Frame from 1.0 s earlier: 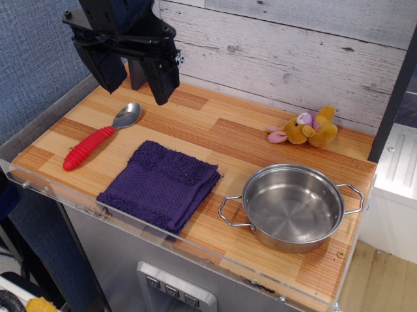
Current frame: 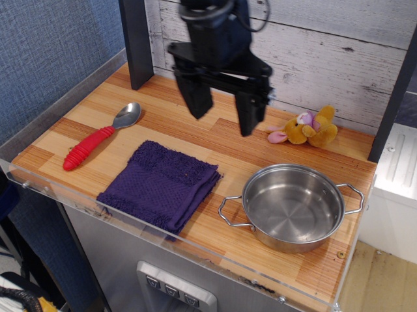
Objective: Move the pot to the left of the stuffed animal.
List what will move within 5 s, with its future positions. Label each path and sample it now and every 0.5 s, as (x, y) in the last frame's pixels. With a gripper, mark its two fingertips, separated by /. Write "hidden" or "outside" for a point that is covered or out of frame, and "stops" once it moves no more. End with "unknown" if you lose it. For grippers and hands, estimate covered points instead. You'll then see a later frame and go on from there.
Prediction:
steel pot with two handles: (292, 207) (292, 207) (292, 207) (292, 207) (292, 207) (301, 211) (296, 193) (273, 151) (242, 115) (220, 109) (206, 112)
black robot gripper: (198, 118)/(246, 135) (205, 132)/(250, 151) (222, 158)/(262, 183) (238, 178)/(275, 202) (245, 185)/(274, 207) (254, 194)/(263, 200) (248, 178)/(257, 183) (227, 139)/(235, 144) (197, 105)/(206, 109) (180, 103)/(187, 106) (167, 107)/(175, 110)

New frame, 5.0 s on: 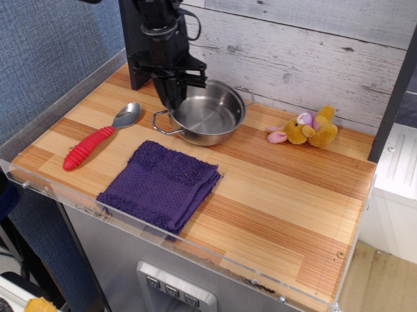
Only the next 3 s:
steel pot with two handles: (206, 112) (200, 112) (195, 112) stops
black robot gripper: (167, 107)/(175, 110) (159, 111)/(171, 114) (151, 116)/(166, 117) (144, 116)/(172, 117) (140, 96)/(179, 97) (138, 57)/(179, 57) (134, 44)/(175, 44)

